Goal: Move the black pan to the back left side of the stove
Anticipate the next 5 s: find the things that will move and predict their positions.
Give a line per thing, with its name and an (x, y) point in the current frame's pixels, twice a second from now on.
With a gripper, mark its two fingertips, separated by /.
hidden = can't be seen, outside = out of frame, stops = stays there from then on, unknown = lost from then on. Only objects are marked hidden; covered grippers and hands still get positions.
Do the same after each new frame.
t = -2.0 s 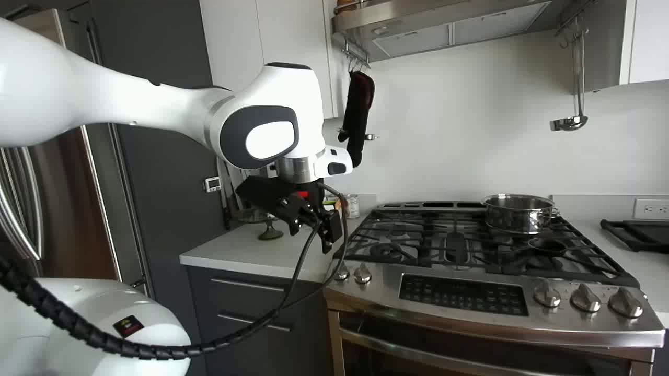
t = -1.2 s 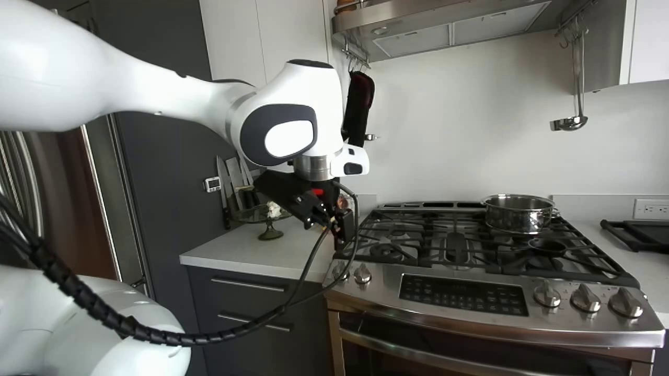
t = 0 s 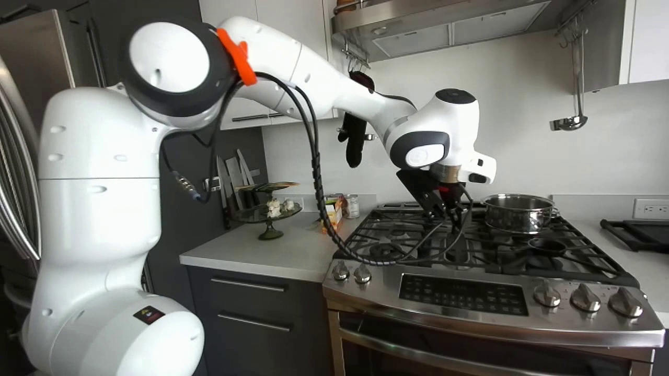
small black pan: (544, 249) (544, 249) (544, 249) (544, 249) (544, 249) (544, 249) (544, 249) (544, 249) (545, 249) (548, 246) (545, 233)
gripper: (456, 233)/(436, 211) (488, 239)/(467, 219) (498, 231)/(476, 215) (509, 237)/(489, 224) (519, 245)/(499, 233) (525, 250)/(507, 238) (532, 254)/(514, 242) (533, 255)/(518, 244) (532, 252)/(527, 248) (532, 251)/(528, 248) (532, 233)/(528, 231)

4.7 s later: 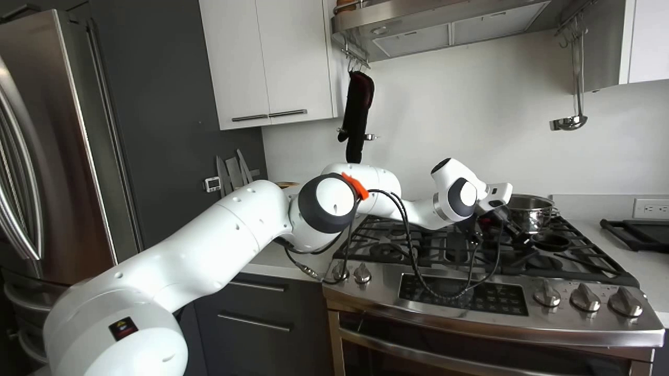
small black pan: (548, 243) (543, 225) (525, 218) (505, 212) (486, 207) (457, 208) (448, 207) (381, 193) (382, 193) (390, 194) (384, 191)
gripper: (532, 245)/(529, 243) (529, 229)/(525, 226) (525, 218)/(520, 216) (507, 212)/(501, 211) (480, 215)/(474, 215) (450, 220)/(444, 220) (451, 221)/(445, 221) (383, 200)/(378, 200) (389, 200)/(384, 201) (393, 199)/(389, 199) (385, 196)/(381, 196)

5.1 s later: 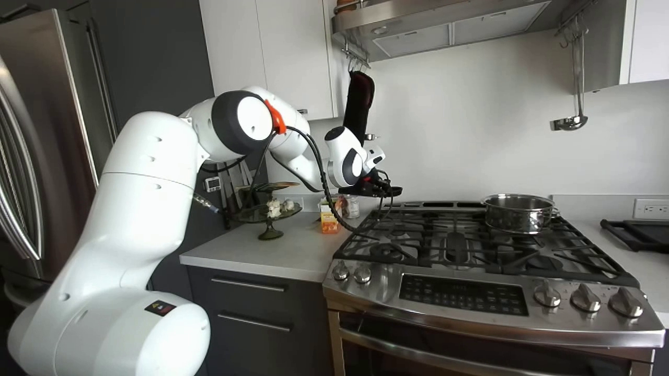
small black pan: (385, 191) (380, 198) (382, 204) (384, 210) (387, 215) stops
gripper: (386, 196)/(381, 196) (381, 203)/(377, 203) (380, 211)/(377, 210) (387, 214)/(383, 214) (389, 220)/(385, 219) (390, 221)/(387, 220) (393, 218)/(381, 216) (392, 214)/(375, 213) (384, 209)/(364, 210) (378, 211)/(357, 213) (353, 215)/(330, 216)

